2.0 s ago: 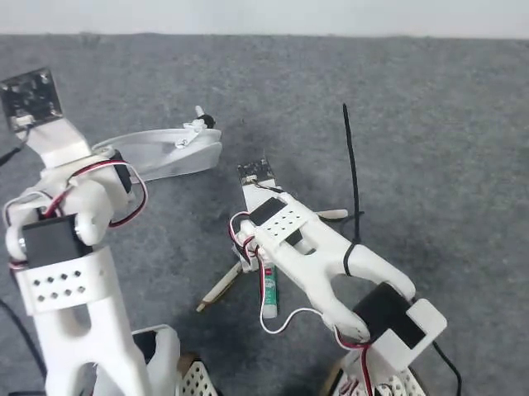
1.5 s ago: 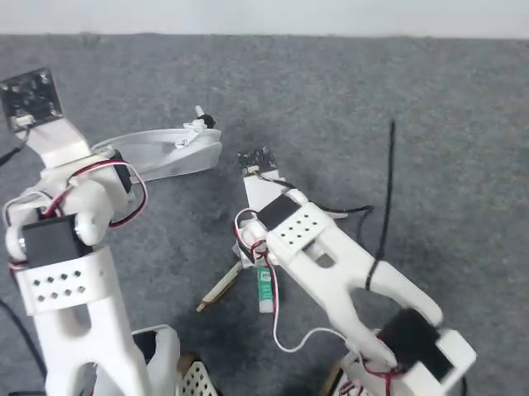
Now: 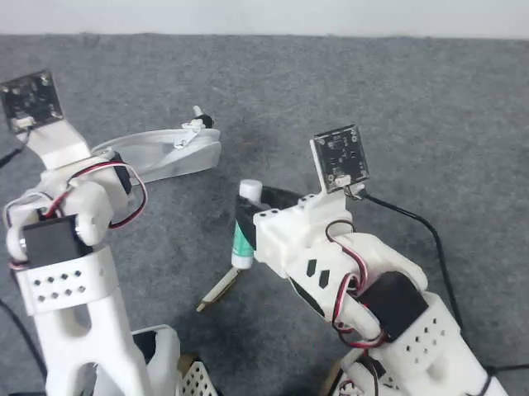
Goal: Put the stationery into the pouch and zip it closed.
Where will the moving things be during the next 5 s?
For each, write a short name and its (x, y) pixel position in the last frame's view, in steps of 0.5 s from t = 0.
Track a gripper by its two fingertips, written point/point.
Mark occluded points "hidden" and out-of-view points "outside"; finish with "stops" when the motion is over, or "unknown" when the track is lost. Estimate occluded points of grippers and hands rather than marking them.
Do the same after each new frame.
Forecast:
green and white glue stick: (246, 224) (223, 168) (200, 135) (168, 130) (154, 142) (156, 150) (154, 155) (152, 158) stops
right gripper: (237, 196)/(260, 186) (213, 143)/(243, 130) (191, 115)/(227, 101) (162, 117)/(193, 100) (145, 133)/(168, 114) (152, 148)/(174, 129) (160, 160)/(184, 137) (173, 175)/(199, 150) (204, 198)/(231, 178) (226, 209)/(252, 191) (234, 226)/(262, 213)

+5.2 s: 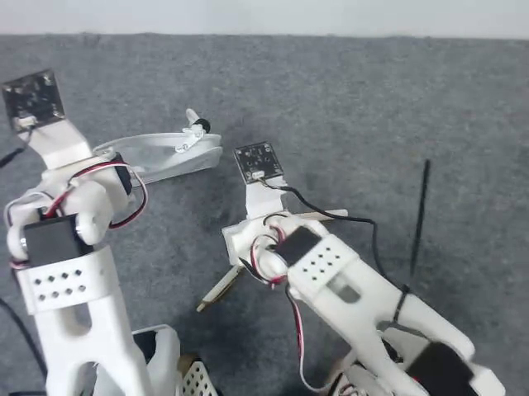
beige pen: (235, 272) (235, 272) (235, 272) (235, 273) (243, 275) (254, 276) (261, 276) stops
left gripper: (103, 170)/(112, 167) (103, 170)/(112, 167) (103, 170)/(112, 167) (103, 170)/(112, 167) (99, 171)/(108, 169) (95, 173)/(103, 171) stops
right gripper: (237, 233)/(266, 221) (236, 238)/(268, 230) (239, 234)/(273, 232) (240, 237)/(273, 236) (244, 235)/(273, 234) (247, 231)/(273, 230) (247, 229)/(277, 226) (246, 236)/(279, 228) (249, 236)/(282, 229) (250, 232)/(279, 227) (252, 228)/(277, 225)

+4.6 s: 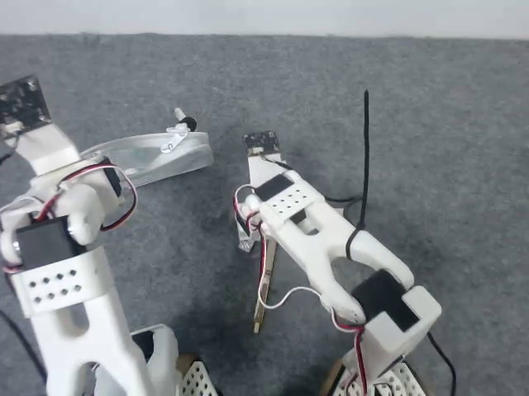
beige pen: (266, 279) (264, 279) (264, 279) (261, 279) (261, 279) (261, 279) (265, 282) (268, 283) (274, 280) (275, 274) (260, 254)
pale purple eraser: (255, 230) (255, 227) (261, 229) (264, 230) (264, 230) (262, 231) (257, 229) (256, 231) (260, 238) stops
right gripper: (250, 231)/(279, 227) (252, 228)/(276, 224) (257, 231)/(279, 227) (255, 226)/(287, 221) (252, 229)/(285, 224) (249, 241)/(281, 235) (256, 243)/(276, 240) (261, 245)/(273, 243) (268, 246)/(279, 243) (268, 237)/(280, 235) (255, 215)/(266, 211)

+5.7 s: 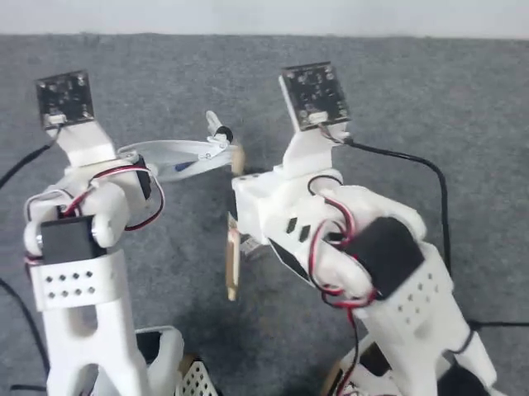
beige pen: (235, 222) (209, 170) (192, 125) (194, 98) (204, 111) (195, 141) (176, 167) hidden hidden hidden hidden
right gripper: (232, 179)/(243, 174) (205, 124)/(225, 118) (193, 77)/(217, 73) (204, 45)/(226, 44) (206, 67)/(226, 64) (192, 118)/(209, 112) (168, 174)/(179, 161) (173, 193)/(189, 169) (201, 194)/(219, 172) (225, 202)/(244, 182) (242, 217)/(260, 201)

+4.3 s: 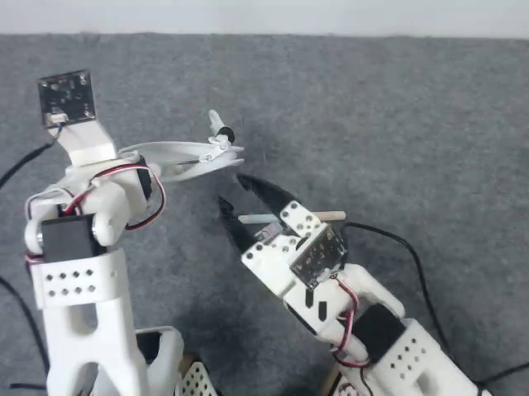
translucent zipper pouch: (179, 161) (174, 161) (169, 162) (165, 162) stops
green and white glue stick: (164, 171) (160, 171) (156, 171) stops
left gripper: (123, 169)/(131, 167) (119, 170)/(127, 169) (113, 171)/(122, 169) stops
right gripper: (218, 196)/(237, 174) (235, 211)/(254, 193) (245, 223)/(263, 208) (244, 228)/(265, 215) (246, 234)/(270, 223) (247, 238)/(276, 230) (250, 233)/(282, 231) (252, 231)/(284, 232) (255, 232)/(282, 233) (257, 233)/(280, 234) (260, 233)/(279, 235)

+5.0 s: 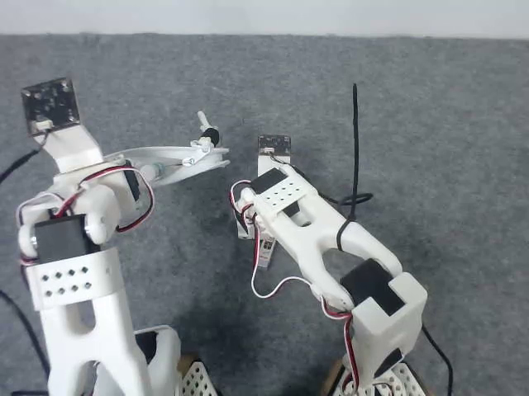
pale purple eraser: (267, 245) (268, 246) (267, 250) (263, 244) (260, 239) (258, 237) (256, 233) (247, 232) (212, 228) (207, 209) (197, 189)
right gripper: (260, 233)/(279, 235) (261, 235)/(279, 237) (260, 240)/(277, 241) (256, 233)/(273, 234) (252, 227)/(270, 228) (250, 225)/(268, 224) (250, 222)/(267, 220) (240, 221)/(258, 219) (203, 216)/(223, 210) (200, 199)/(222, 191) (191, 178)/(215, 169)

